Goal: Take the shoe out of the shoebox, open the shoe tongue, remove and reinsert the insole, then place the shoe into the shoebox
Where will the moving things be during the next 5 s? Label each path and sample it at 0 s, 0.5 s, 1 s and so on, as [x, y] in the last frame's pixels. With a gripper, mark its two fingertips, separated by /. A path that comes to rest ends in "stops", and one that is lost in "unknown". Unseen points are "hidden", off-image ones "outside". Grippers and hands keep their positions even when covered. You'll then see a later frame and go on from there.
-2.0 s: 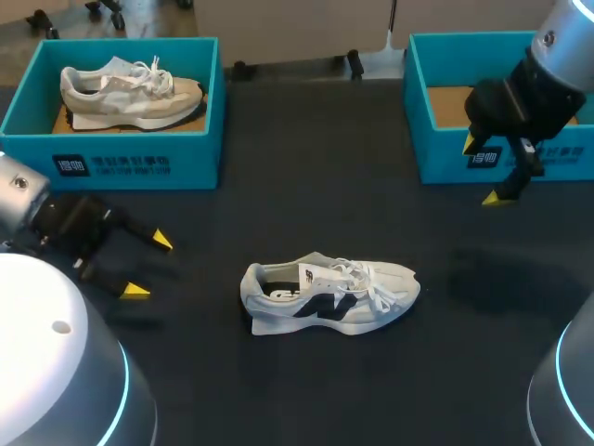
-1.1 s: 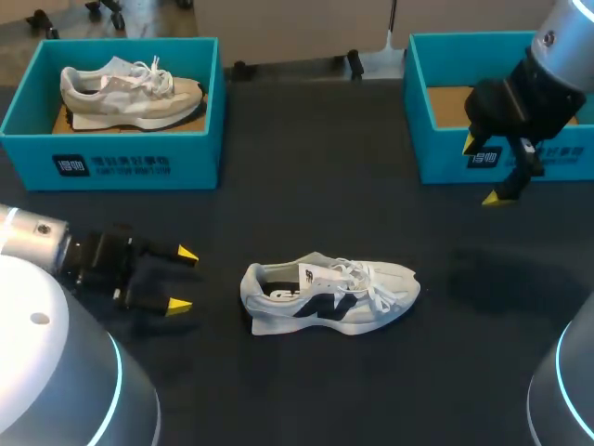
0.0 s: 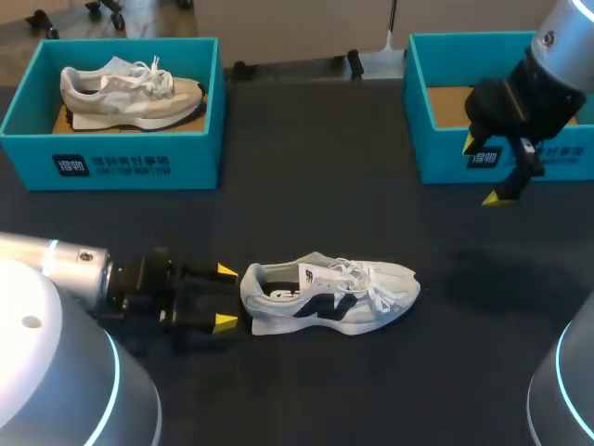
white sneaker with black logo: [329, 295] [329, 295] [329, 295] [329, 295] [330, 295] [330, 294] [330, 294] [325, 287] [320, 282] stops
black insole: [329, 296] [329, 296] [329, 296] [329, 296] [329, 296] [329, 295] [329, 295] [324, 289] [319, 284] stops
robot's left gripper: [236, 281]/[236, 319] [236, 282]/[236, 320] [246, 286]/[246, 325] [258, 281]/[259, 320] [267, 281]/[267, 319] [276, 281]/[276, 319] [281, 284]/[280, 320] [276, 273]/[275, 309] [270, 267]/[266, 302] stops

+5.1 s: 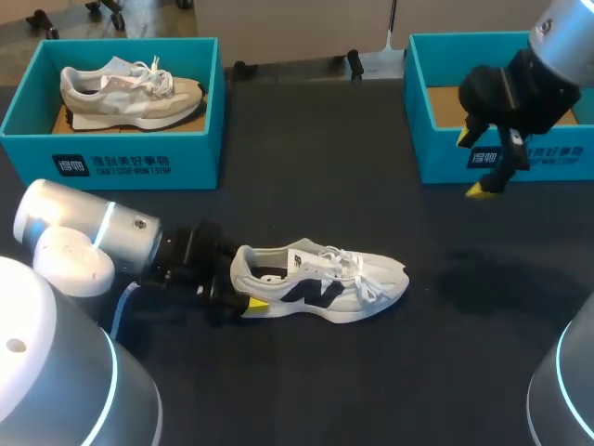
robot's right gripper: [473, 195]/[464, 150] [412, 194]/[433, 154] [339, 224]/[378, 193] [295, 258]/[335, 229] [293, 258]/[334, 228] [281, 242]/[333, 224] [271, 245]/[324, 235] [266, 266]/[318, 258] [275, 266]/[325, 256] [278, 268]/[328, 257] [285, 278]/[333, 267]

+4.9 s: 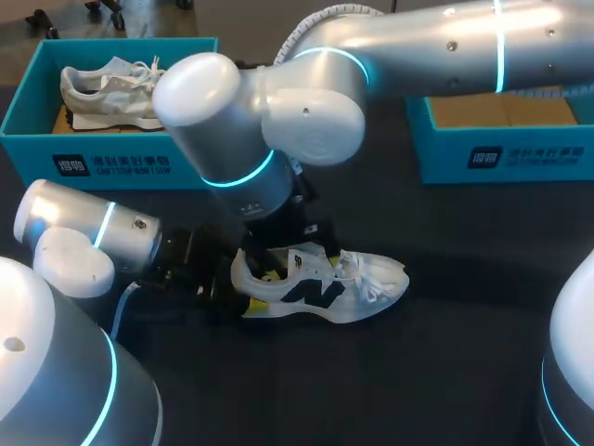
robot's right gripper: [283, 275]/[331, 265] [294, 284]/[339, 269] [310, 279]/[354, 262] [330, 265]/[360, 254] [348, 256]/[354, 254] [364, 258]/[365, 258] [382, 264]/[385, 264] [387, 276]/[407, 273] [387, 268]/[408, 265] [376, 243]/[420, 232] [343, 216]/[393, 201]

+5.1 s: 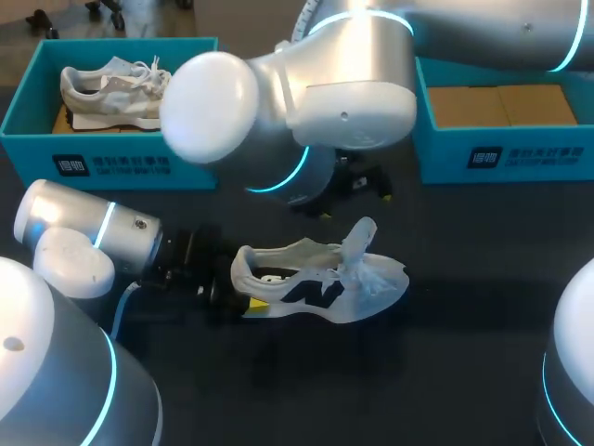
robot's right gripper: [332, 211]/[382, 196] [283, 236]/[330, 204] [286, 248]/[304, 219] [295, 232]/[295, 232] [302, 243]/[302, 243] [303, 246]/[303, 246] [302, 248]/[302, 248] [297, 253]/[297, 253] [292, 260]/[292, 260] [303, 274]/[303, 274] [305, 274]/[305, 274]

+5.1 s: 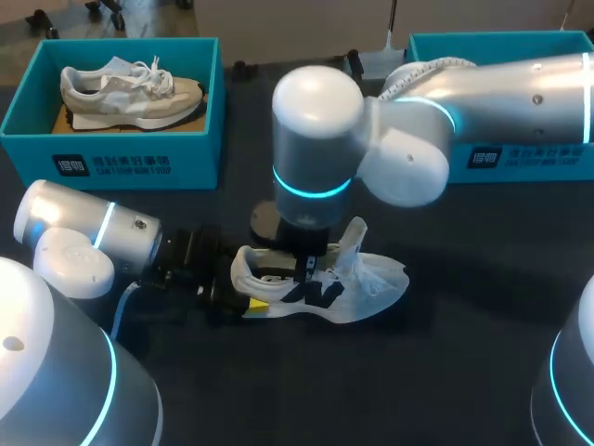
black insole: [318, 284] [318, 284] [318, 285] [318, 286] [321, 282] [326, 276] [322, 272] [316, 268] [311, 265] [307, 265] [302, 264]
robot's right gripper: [304, 276]/[304, 276] [301, 282]/[303, 268] [295, 289]/[296, 275] [294, 286]/[294, 285] [305, 283]/[305, 283] [314, 270]/[314, 269] [313, 258]/[313, 258] [305, 246]/[305, 246] [287, 244]/[287, 244] [280, 252]/[279, 246] [283, 249]/[283, 222]

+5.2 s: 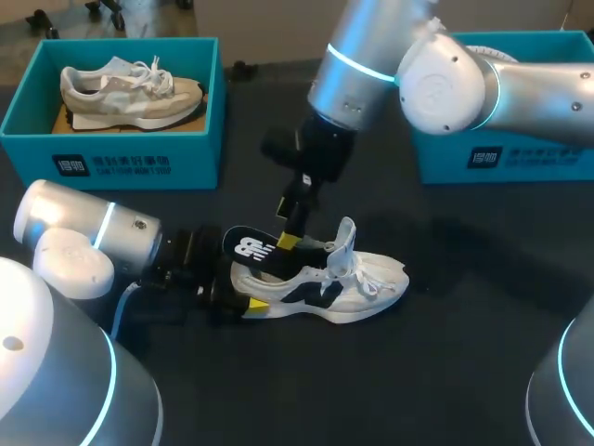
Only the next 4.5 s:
black insole: [301, 264] [301, 264] [301, 264] [301, 264] [302, 265] [302, 264] [301, 264] [302, 265] [294, 249] [285, 233]
robot's right gripper: [284, 248]/[283, 219] [281, 251]/[280, 226] [276, 257]/[273, 238] [272, 269]/[271, 250] [271, 272]/[270, 262] [270, 270]/[269, 262] [269, 268]/[267, 260] [265, 265]/[265, 264] [251, 239]/[251, 238] [240, 202]/[240, 201]

